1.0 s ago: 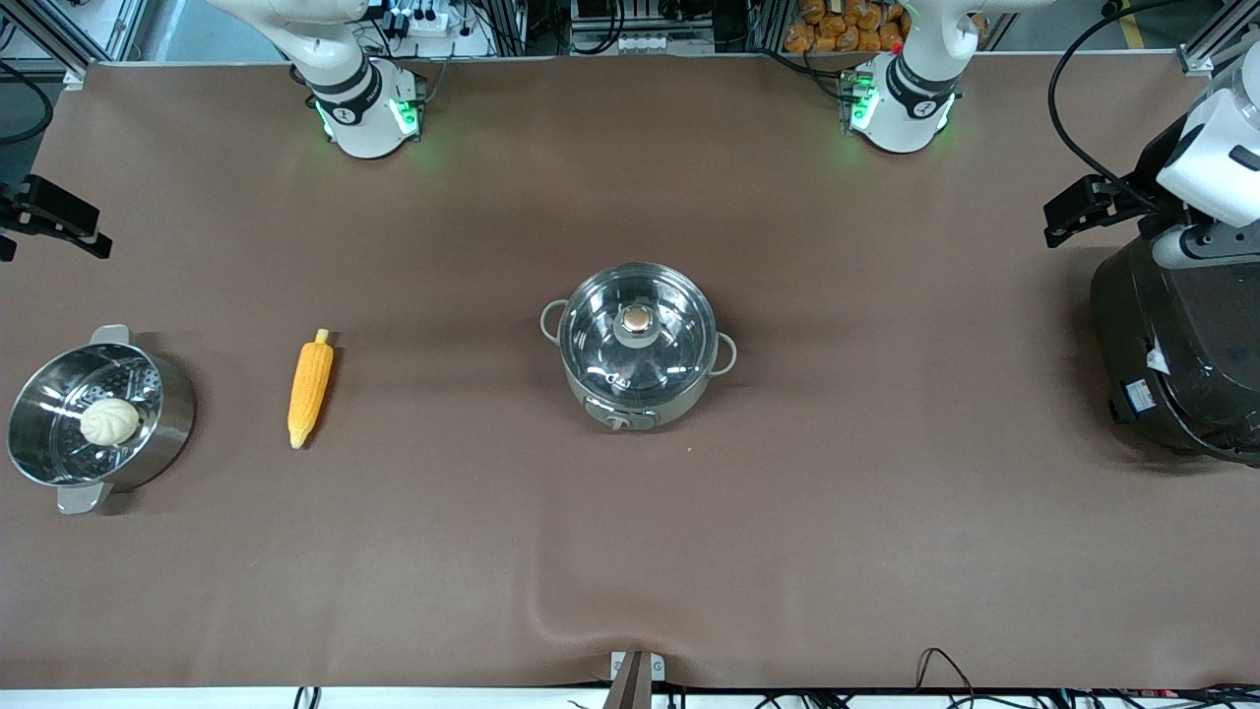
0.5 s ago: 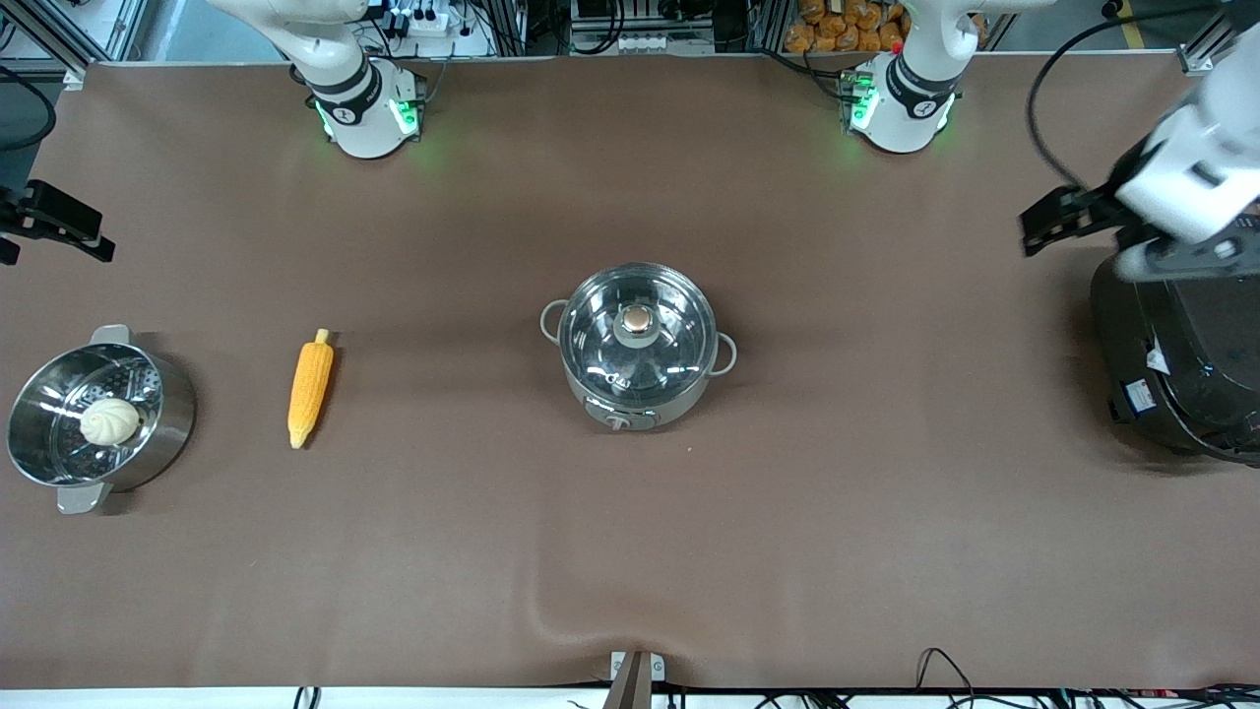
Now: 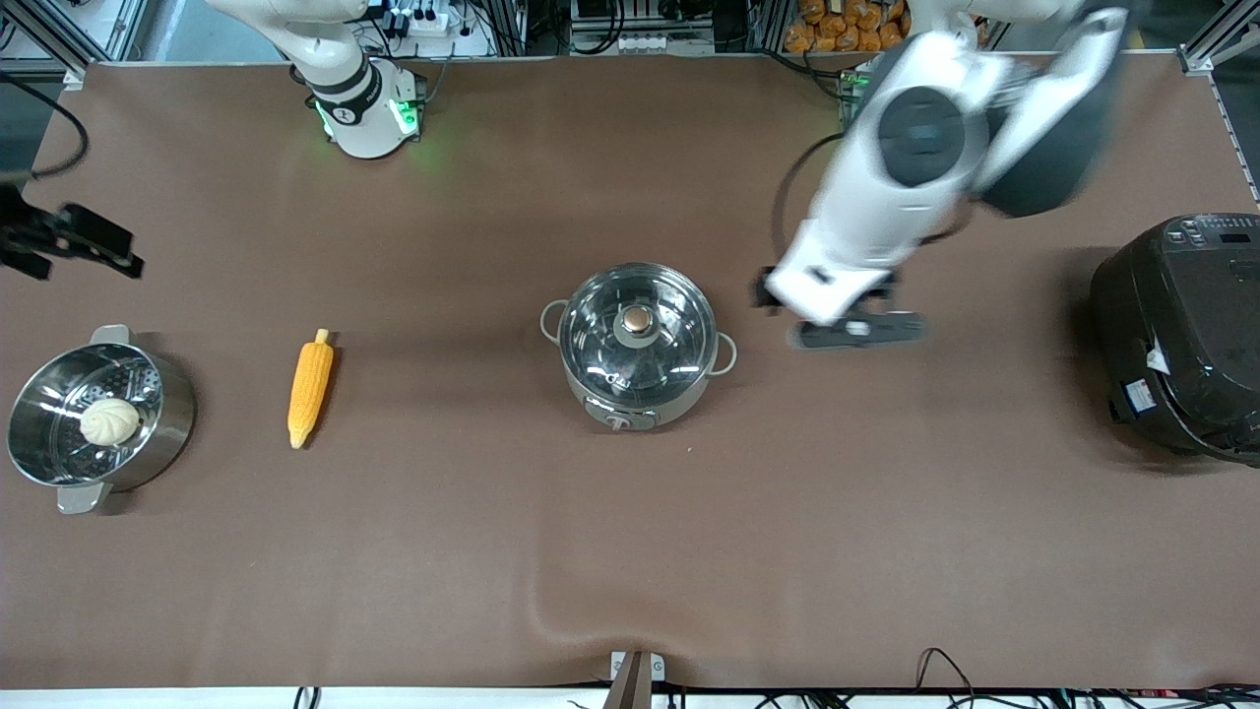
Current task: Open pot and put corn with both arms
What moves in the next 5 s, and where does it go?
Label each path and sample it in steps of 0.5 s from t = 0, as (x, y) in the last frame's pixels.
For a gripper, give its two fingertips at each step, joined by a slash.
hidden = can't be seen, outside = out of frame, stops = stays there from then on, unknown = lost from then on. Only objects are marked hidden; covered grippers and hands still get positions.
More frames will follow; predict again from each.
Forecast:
yellow corn cob: (309, 388) (309, 388) (309, 388) (309, 388) (312, 388) (292, 377) (335, 384) (556, 317) (601, 332) (622, 351) (630, 343)
glass pot lid with knob: (638, 331) (638, 331) (638, 331) (638, 331) (638, 331) (657, 335) (840, 362) (956, 391) (945, 385) (921, 375) (927, 373)
robot's left gripper: (776, 311)/(847, 305) (642, 318)/(704, 305) (617, 318)/(677, 309) (613, 325)/(662, 318) (620, 328)/(650, 323) (639, 325)/(671, 320) (824, 351)/(863, 345) (966, 390)/(1001, 386) (930, 391)/(961, 390) (919, 369)/(947, 368) (926, 369)/(954, 368)
robot's right gripper: (54, 272)/(138, 271) (162, 374)/(231, 371) (244, 395)/(299, 395) (284, 375)/(330, 383) (304, 388)/(332, 393) (305, 378)/(310, 378) (344, 390)/(347, 390) (562, 316)/(566, 317) (624, 335)/(639, 339) (597, 349)/(651, 363) (463, 349)/(525, 371)

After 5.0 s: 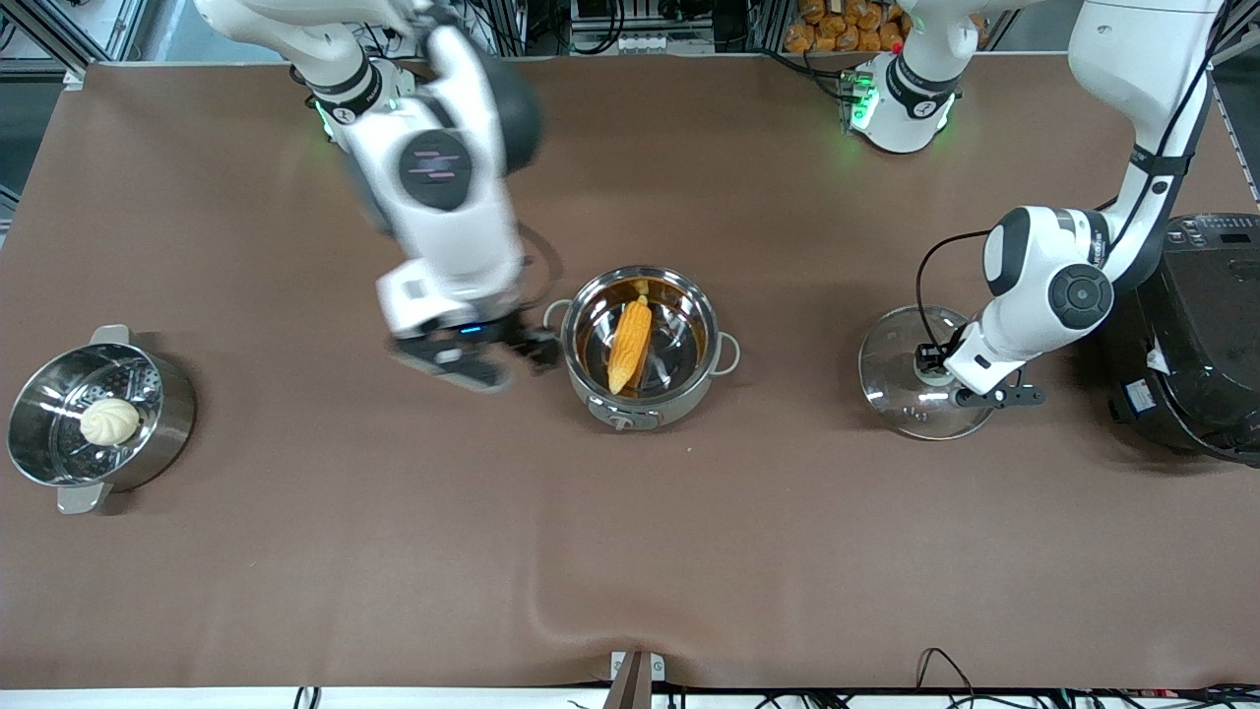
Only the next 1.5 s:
robot's left gripper: (925, 368)/(954, 367) (950, 383)/(1009, 380) (1017, 353)/(1092, 349) (1039, 298)/(1121, 294)
robot's right gripper: (480, 345)/(541, 367) (320, 367)/(384, 388) (164, 324)/(238, 333) (71, 249)/(154, 254)

